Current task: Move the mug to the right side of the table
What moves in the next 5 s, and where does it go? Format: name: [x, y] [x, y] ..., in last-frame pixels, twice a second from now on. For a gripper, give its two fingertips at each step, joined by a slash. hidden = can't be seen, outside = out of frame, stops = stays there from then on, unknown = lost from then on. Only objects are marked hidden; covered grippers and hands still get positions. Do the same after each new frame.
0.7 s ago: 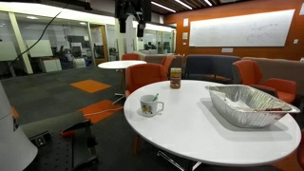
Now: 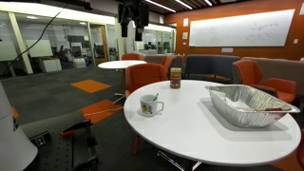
white mug with yellow picture: [150, 105] [150, 105] [150, 105] [151, 105] [152, 105] [153, 105] [158, 99] [167, 94] [176, 98] [175, 107] [172, 117]
gripper: [139, 42]/[125, 38] [134, 67]/[131, 63] [142, 97]/[140, 89] [152, 110]/[148, 101] [158, 114]/[153, 107] [158, 109]/[157, 108] [166, 103]/[164, 103] [174, 92]/[172, 92] [185, 98]/[183, 98] [183, 105]/[182, 106] [174, 114]/[173, 115]

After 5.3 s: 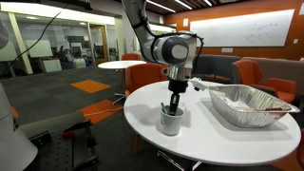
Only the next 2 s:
white mug with yellow picture: [171, 121] [176, 117] stops
gripper: [172, 117]/[172, 118] [174, 114]/[175, 115] [175, 113]/[176, 114] [177, 112]/[177, 115] [184, 102]/[182, 109]

